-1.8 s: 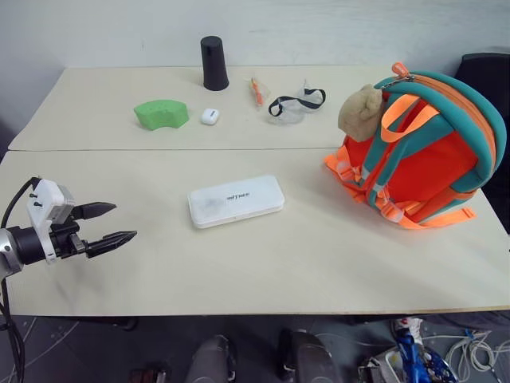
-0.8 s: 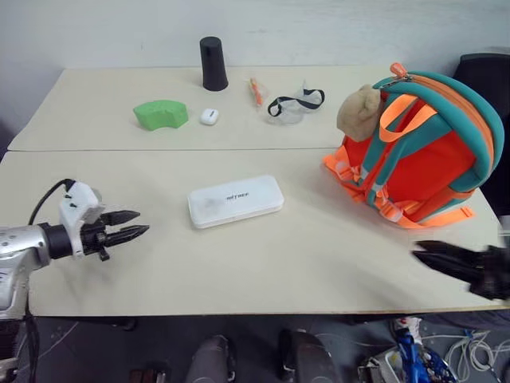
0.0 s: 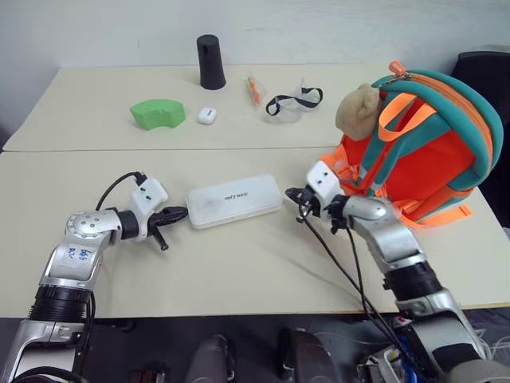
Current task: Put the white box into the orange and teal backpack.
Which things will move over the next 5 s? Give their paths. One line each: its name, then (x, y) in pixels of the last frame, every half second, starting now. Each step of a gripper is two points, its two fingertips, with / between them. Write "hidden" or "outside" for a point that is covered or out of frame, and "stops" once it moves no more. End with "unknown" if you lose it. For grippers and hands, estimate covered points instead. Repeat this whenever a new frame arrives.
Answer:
white box: (236, 201) (233, 199) (231, 200) (232, 200) (234, 199) (238, 193) (241, 190) (242, 187) (244, 184) (244, 178) (219, 150)
beige plush bear keychain: (358, 113) (355, 110) (355, 110) (353, 109) (354, 109) (355, 109) (353, 109) (355, 105) (360, 99) (360, 97) (347, 121)
left gripper: (189, 211)/(187, 209) (190, 207)/(188, 206) (171, 203)/(168, 203) (186, 199)/(182, 201) (207, 195)/(203, 199) (226, 190)/(222, 195) (231, 188)/(226, 192) (228, 188)/(224, 192) (225, 188)/(220, 192) (222, 186)/(217, 190) (202, 160)/(196, 164)
right gripper: (284, 192)/(287, 190) (279, 194)/(281, 191) (278, 202)/(280, 199) (280, 197)/(282, 195) (280, 196)/(283, 193) (283, 197)/(285, 195) (286, 206)/(288, 204) (303, 192)/(307, 189) (329, 159)/(337, 156) (350, 135)/(359, 133) (348, 159)/(356, 156)

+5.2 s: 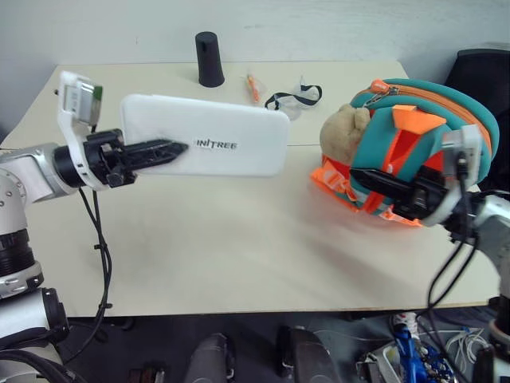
white box: (205, 136) (203, 132) (235, 151) (240, 159) (231, 163) (253, 163) (278, 168) hidden hidden hidden hidden
orange and teal backpack: (408, 151) (373, 199) (372, 203) (371, 206) (370, 205) (371, 205) (369, 207) (371, 207) (368, 205) (359, 198) (355, 195)
beige plush bear keychain: (343, 134) (317, 205) (319, 206) (319, 213) (316, 217) (318, 219) (312, 222) (308, 218) (296, 215) (296, 207) (298, 202)
left gripper: (189, 146)/(182, 150) (186, 142)/(179, 147) (214, 162)/(208, 163) (218, 169)/(213, 167) (209, 172)/(206, 166) (233, 172)/(230, 167) (276, 189)/(273, 182) (328, 218)/(325, 209) (317, 227)/(318, 196) (264, 223)/(273, 182) (293, 216)/(289, 177)
right gripper: (349, 172)/(356, 168) (373, 239)/(379, 235) (354, 245)/(360, 241) (349, 249)/(355, 245) (347, 251)/(353, 247) (347, 251)/(353, 247) (341, 253)/(347, 249) (336, 252)/(343, 248) (331, 248)/(337, 244) (323, 234)/(330, 232) (319, 228)/(325, 226)

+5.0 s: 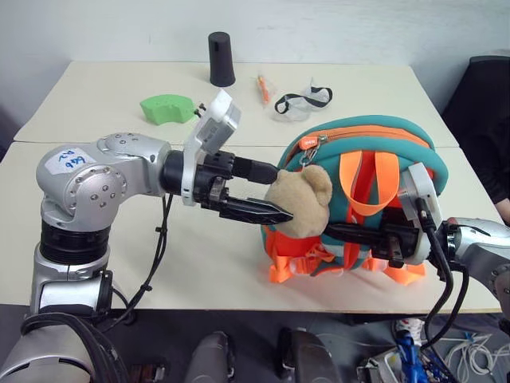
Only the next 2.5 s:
orange and teal backpack: (355, 195) (355, 195) (359, 203) (353, 211) (348, 209) (348, 207)
beige plush bear keychain: (298, 202) (303, 204) (277, 185) (231, 239) (242, 270) (221, 262)
left gripper: (293, 216)/(289, 177) (304, 221)/(300, 192) (269, 190)/(267, 171) (222, 242)/(228, 224) (237, 272)/(241, 258) (218, 275)/(224, 240)
right gripper: (319, 228)/(325, 226) (320, 230)/(326, 227) (334, 239)/(340, 236) (352, 247)/(359, 244) (351, 241)/(357, 239) (380, 271)/(394, 239)

